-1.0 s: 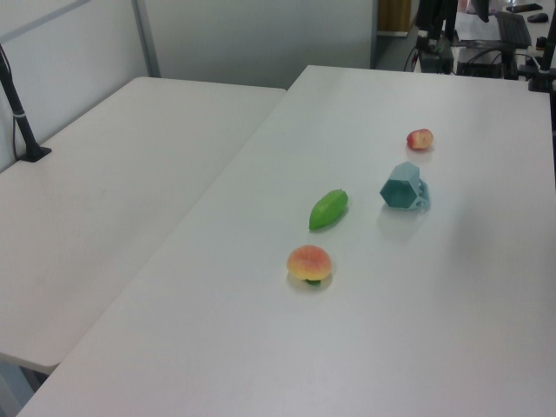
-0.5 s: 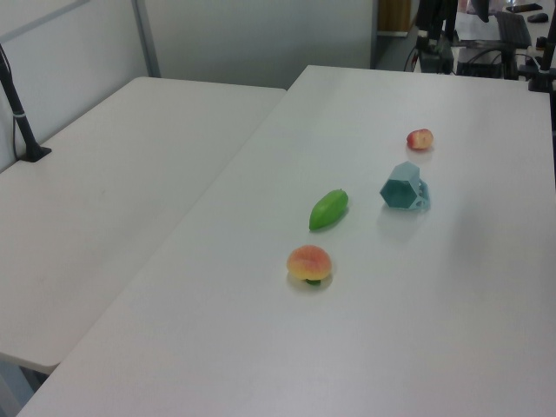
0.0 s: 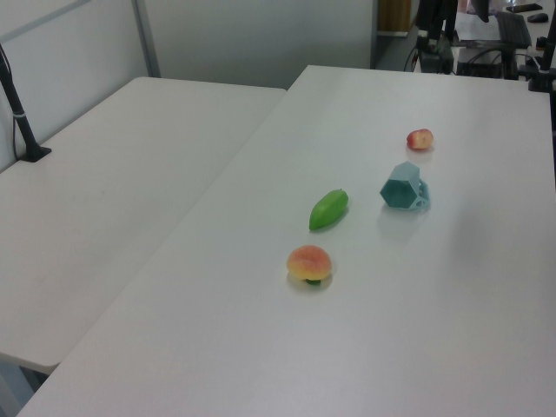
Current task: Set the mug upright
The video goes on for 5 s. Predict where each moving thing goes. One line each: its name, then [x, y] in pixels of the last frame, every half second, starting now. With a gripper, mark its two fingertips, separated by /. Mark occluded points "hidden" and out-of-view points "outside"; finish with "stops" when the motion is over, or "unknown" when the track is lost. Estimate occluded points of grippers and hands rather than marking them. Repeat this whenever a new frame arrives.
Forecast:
gripper: [433, 40]/[420, 49] [433, 42]/[421, 51] [426, 48]/[415, 59] [420, 64]/[405, 85] [411, 107]/[397, 137] [409, 141]/[397, 174] [412, 153]/[402, 188] [406, 156]/[397, 191] [408, 157]/[402, 192] [415, 165]/[412, 185] [414, 165]/[411, 177]

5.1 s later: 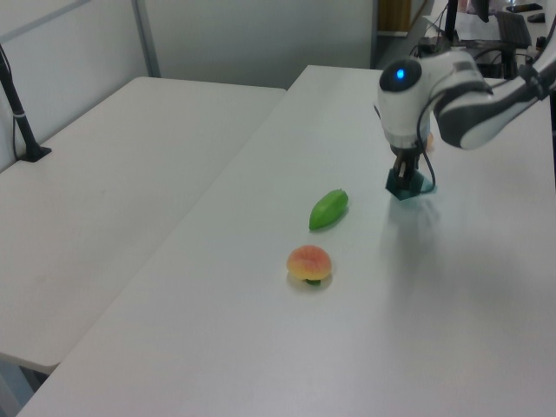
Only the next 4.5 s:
teal hexagonal mug: [408, 180] [407, 172] [423, 143] [409, 138] [386, 150] [377, 154] stops
gripper: [414, 167]/[411, 176] [407, 166]/[405, 169] [419, 141]/[419, 142] [401, 126]/[401, 127] [381, 148]/[381, 149] [379, 147]/[378, 149] [373, 114]/[367, 126] [408, 41]/[397, 49] [437, 29]/[423, 35] [421, 38]/[414, 47]

